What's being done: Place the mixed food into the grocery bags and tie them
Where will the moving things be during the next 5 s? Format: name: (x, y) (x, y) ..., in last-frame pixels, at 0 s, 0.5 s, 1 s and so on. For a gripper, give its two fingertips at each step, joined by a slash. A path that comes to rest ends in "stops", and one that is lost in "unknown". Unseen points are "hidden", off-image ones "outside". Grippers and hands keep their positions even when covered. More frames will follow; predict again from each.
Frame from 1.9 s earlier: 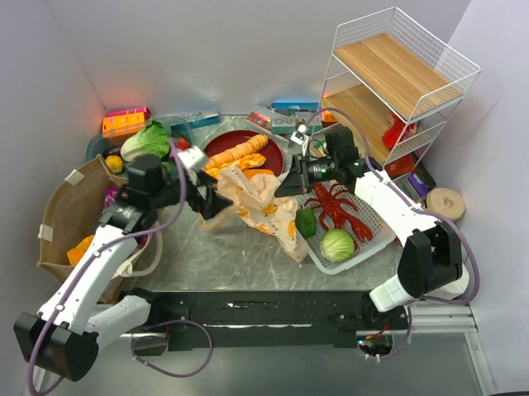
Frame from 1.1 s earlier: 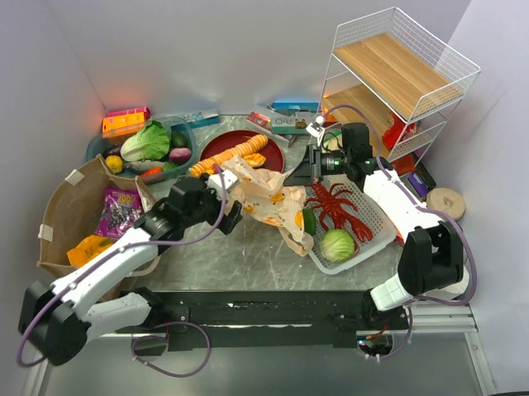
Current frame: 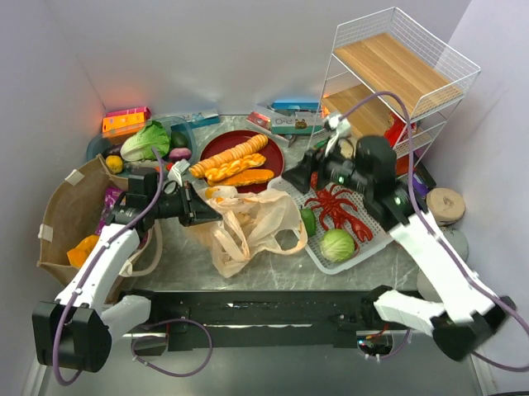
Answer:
beige plastic grocery bag: (246, 226) (227, 220) (230, 223) (224, 213) (223, 213) (226, 215) (227, 213) (227, 213) (227, 214) (228, 218) (230, 224)
green bell pepper: (305, 222) (303, 224) (304, 224) (305, 224) (305, 223) (305, 222) (305, 223) (304, 224) (277, 179) (257, 205) (244, 228)
robot's left gripper: (222, 217)/(222, 217) (219, 219)/(219, 219) (221, 216)/(221, 216) (212, 187)/(212, 187) (205, 205)/(205, 205) (204, 210)/(204, 210) (200, 206)/(200, 206) (200, 207)/(200, 207) (200, 209)/(200, 209) (200, 212)/(200, 212) (198, 214)/(198, 214)
robot's right gripper: (281, 174)/(297, 164) (248, 224)/(255, 219) (224, 209)/(235, 205) (240, 220)/(263, 215) (238, 215)/(260, 207) (276, 184)/(301, 180) (294, 214)/(320, 213) (295, 217)/(312, 216) (271, 184)/(294, 176) (226, 209)/(246, 195) (220, 170)/(244, 155)

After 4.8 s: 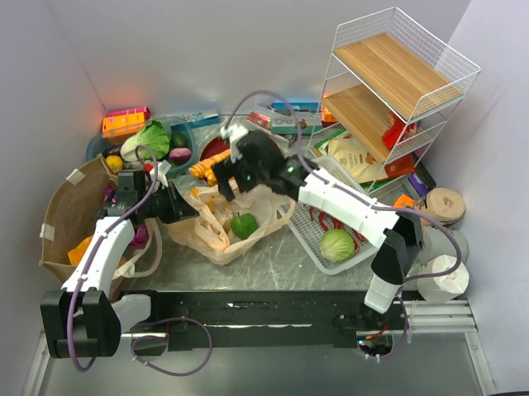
beige plastic grocery bag: (230, 221) (231, 229) (232, 237) (234, 234) (234, 234) (234, 233) (223, 221) (225, 221) (239, 225) (243, 231) (239, 234)
green bell pepper: (244, 225) (244, 234) (245, 243) (245, 242) (245, 242) (245, 242) (233, 230) (238, 227) (254, 228) (261, 229) (260, 230)
round light green cabbage: (337, 245) (337, 245) (337, 245) (337, 245) (337, 245) (337, 245) (337, 245) (337, 245) (338, 238) (295, 206) (259, 201)
robot's left gripper: (198, 213)/(198, 213) (200, 220)/(200, 220) (200, 225)/(200, 225) (200, 226)/(200, 226) (201, 226)/(201, 226) (200, 224)/(200, 224) (180, 203)/(180, 203) (216, 227)/(216, 227) (231, 236)/(231, 236) (237, 237)/(237, 237) (231, 234)/(231, 234)
robot's right gripper: (221, 191)/(244, 175) (218, 168)/(239, 158) (222, 217)/(241, 206) (222, 161)/(246, 159) (221, 162)/(240, 175) (232, 172)/(251, 184) (280, 160)/(304, 166) (325, 231)/(353, 237) (335, 241)/(342, 242) (312, 194)/(315, 194) (252, 210)/(258, 207)

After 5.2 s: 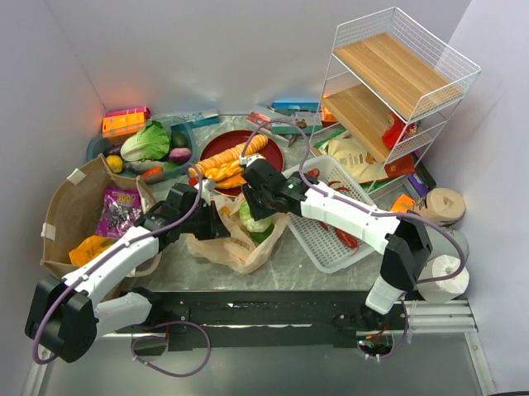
green bell pepper: (260, 230) (258, 229) (263, 239) (264, 247) stops
round light green cabbage: (257, 215) (241, 216) (241, 220) (239, 230) stops
robot's left gripper: (229, 234)/(229, 234) (229, 234)/(229, 234) (224, 230)/(229, 230) (202, 190)/(228, 195) (177, 129)/(199, 125) (163, 145)/(179, 141) (173, 152)/(187, 149) (178, 147)/(182, 146) (173, 161)/(193, 155) (177, 162)/(191, 157) (201, 151)/(217, 151)
robot's right gripper: (254, 214)/(262, 210) (233, 214)/(243, 209) (231, 224)/(249, 215) (246, 203)/(270, 192) (265, 205)/(285, 196) (273, 210)/(291, 202) stops

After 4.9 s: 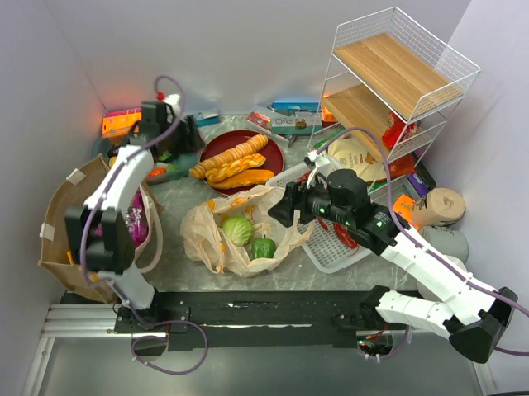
purple onion: hidden (255, 196) (264, 224) stops
leafy green lettuce: (150, 144) (150, 144) (150, 144) (150, 144) (150, 144) (150, 143) (150, 141) (165, 84) (207, 99) (248, 139) (253, 144)
robot's left gripper: (190, 147)/(205, 146) (250, 201)/(261, 208) (251, 219)/(269, 230) (199, 148)/(225, 150) (148, 146)/(173, 145) (146, 145)/(170, 146) (156, 145)/(156, 145) (150, 92)/(150, 92) (197, 102)/(197, 102) (250, 153)/(250, 153) (254, 158)/(254, 158)
robot's right gripper: (269, 211)/(287, 203) (271, 207)/(291, 200) (276, 206)/(296, 199) (279, 206)/(298, 199) (276, 211)/(296, 204) (275, 213)/(294, 206) (277, 212)/(296, 205) (275, 211)/(294, 203) (256, 195)/(275, 174) (246, 176)/(267, 150) (247, 172)/(268, 147)

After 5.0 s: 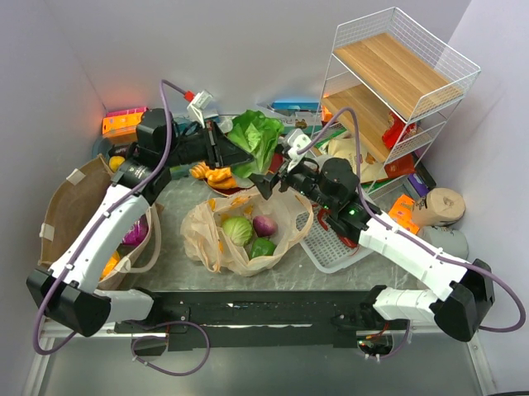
leafy green lettuce: (253, 144) (254, 147) (273, 153) (259, 193) (250, 215) (245, 224) (243, 231) (238, 241) (230, 248) stops
robot's left gripper: (254, 157)/(254, 157) (258, 164)/(258, 164) (220, 151)/(241, 156) (193, 221)/(218, 223) (201, 270)/(223, 268) (202, 268)/(224, 264) (217, 250)/(217, 250) (210, 228)/(210, 228) (209, 221)/(209, 221) (205, 215)/(205, 215) (206, 213)/(206, 213)
robot's right gripper: (247, 172)/(268, 146) (251, 168)/(253, 165) (270, 170)/(271, 168) (266, 210)/(268, 207) (262, 227)/(265, 223) (258, 236)/(260, 231) (256, 241)/(258, 236) (249, 247)/(252, 242) (233, 256)/(240, 242) (250, 247)/(265, 221) (285, 233)/(309, 225)

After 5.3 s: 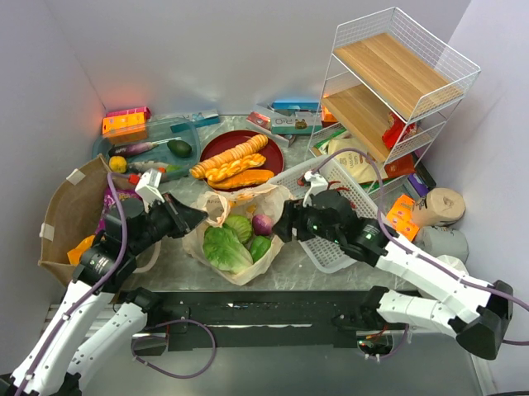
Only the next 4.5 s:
beige plastic grocery bag: (237, 233) (233, 221) (237, 226) (241, 230) (242, 231) (242, 232) (249, 231) (259, 230) (258, 235) (258, 239)
green bell pepper: (260, 247) (255, 234) (255, 236) (254, 238) (256, 243) (257, 244) (261, 246) (267, 249) stops
round light green cabbage: (236, 229) (236, 226) (241, 227) (244, 228) (242, 228) (243, 229) (246, 227) (250, 227) (251, 229) (252, 231)
purple onion: (263, 224) (260, 215) hidden hidden (264, 224) (267, 224) (270, 224) (275, 225) (274, 228) (274, 230)
leafy green lettuce: (226, 249) (222, 238) (222, 239) (222, 240) (221, 239) (221, 240) (229, 240) (239, 242) (240, 246) (241, 249)
robot's left gripper: (207, 213)/(207, 213) (195, 195)/(195, 195) (198, 198)/(198, 198) (199, 196)/(199, 196) (202, 197)/(202, 197) (207, 198)/(207, 198) (194, 197)/(210, 199) (207, 190)/(223, 215) (234, 173)/(242, 208) (255, 203)/(251, 232)
robot's right gripper: (273, 228)/(292, 223) (271, 185)/(271, 185) (269, 189)/(270, 189) (282, 183)/(303, 170) (213, 209)/(227, 198) (205, 206)/(217, 199) (224, 187)/(224, 187) (253, 196)/(253, 196) (252, 213)/(252, 213) (258, 198)/(258, 198)

